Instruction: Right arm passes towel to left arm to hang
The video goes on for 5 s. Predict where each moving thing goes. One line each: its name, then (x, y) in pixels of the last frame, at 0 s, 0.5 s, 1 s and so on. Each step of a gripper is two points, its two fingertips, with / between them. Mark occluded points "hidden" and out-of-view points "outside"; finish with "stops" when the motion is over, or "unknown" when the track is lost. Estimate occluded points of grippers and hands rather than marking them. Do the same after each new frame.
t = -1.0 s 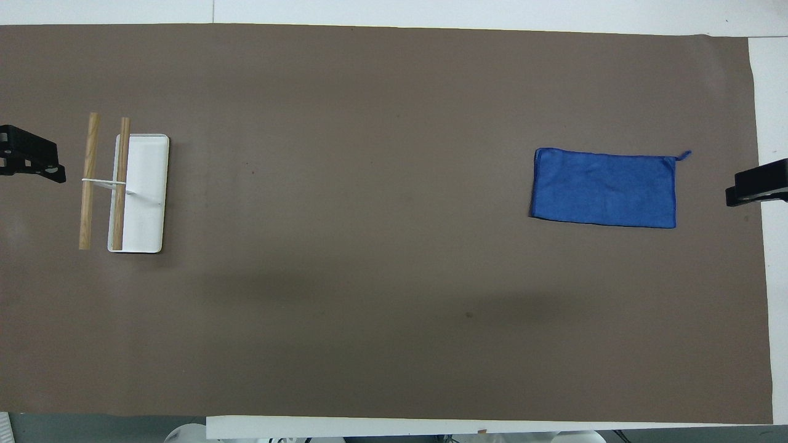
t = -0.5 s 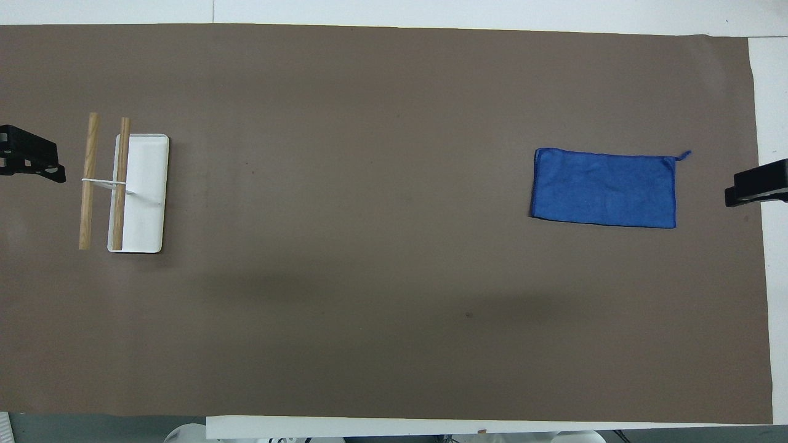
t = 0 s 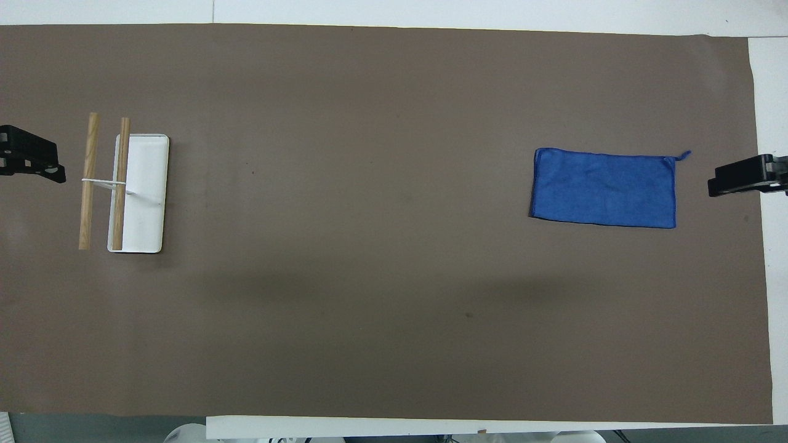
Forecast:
blue towel: (605, 188) (605, 188) (605, 188) (605, 188) (604, 188) (600, 188) (572, 180) (491, 177) (387, 181) (341, 178) (324, 179)
robot's left gripper: (56, 175)/outside (56, 175)/outside (56, 175)/outside (56, 175)/outside (56, 175)/outside (56, 175)/outside (56, 175)/outside (56, 181)/outside (125, 158)/(63, 193) (252, 153)/(227, 212) (269, 158)/(252, 205)
robot's right gripper: (785, 189)/(714, 190) (663, 171)/(611, 174) (631, 187)/(587, 189) (626, 199)/(589, 201) (617, 203)/(592, 204) (608, 203)/(604, 203) (603, 180)/(599, 179) (499, 164)/(496, 160) (401, 158)/(398, 153) (340, 160)/(337, 153) (342, 158)/(339, 152)

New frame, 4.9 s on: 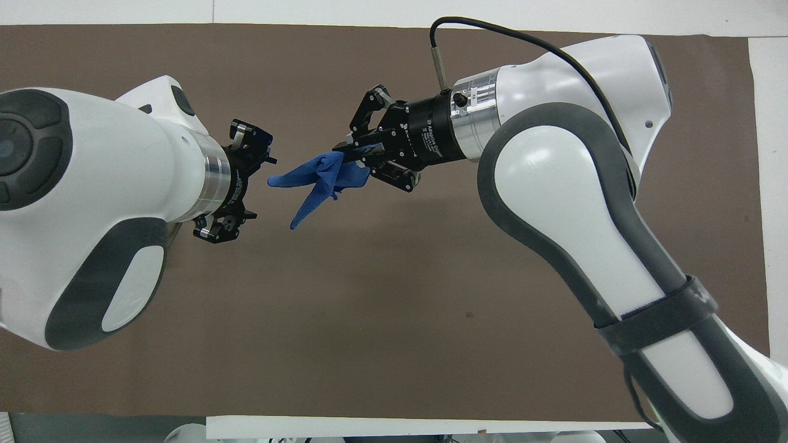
blue towel: (325, 178) (322, 182) (323, 179) (308, 196) (272, 190) (191, 171) (85, 174) (103, 175) (114, 176) stops
robot's left gripper: (267, 160)/(248, 211) (277, 154)/(265, 192) (274, 170)/(272, 176) (269, 173)/(269, 174) (229, 149)/(228, 150) (102, 140)/(101, 141) outside outside outside (1, 149)/outside (20, 171)/outside
robot's right gripper: (342, 158)/(339, 152) (338, 162)/(335, 156) (338, 160)/(335, 153) (345, 166)/(335, 147) (466, 164)/(418, 141) (637, 146)/(581, 142) (760, 161)/(681, 163) outside/(720, 186) outside/(729, 194) outside/(731, 197) outside/(724, 198)

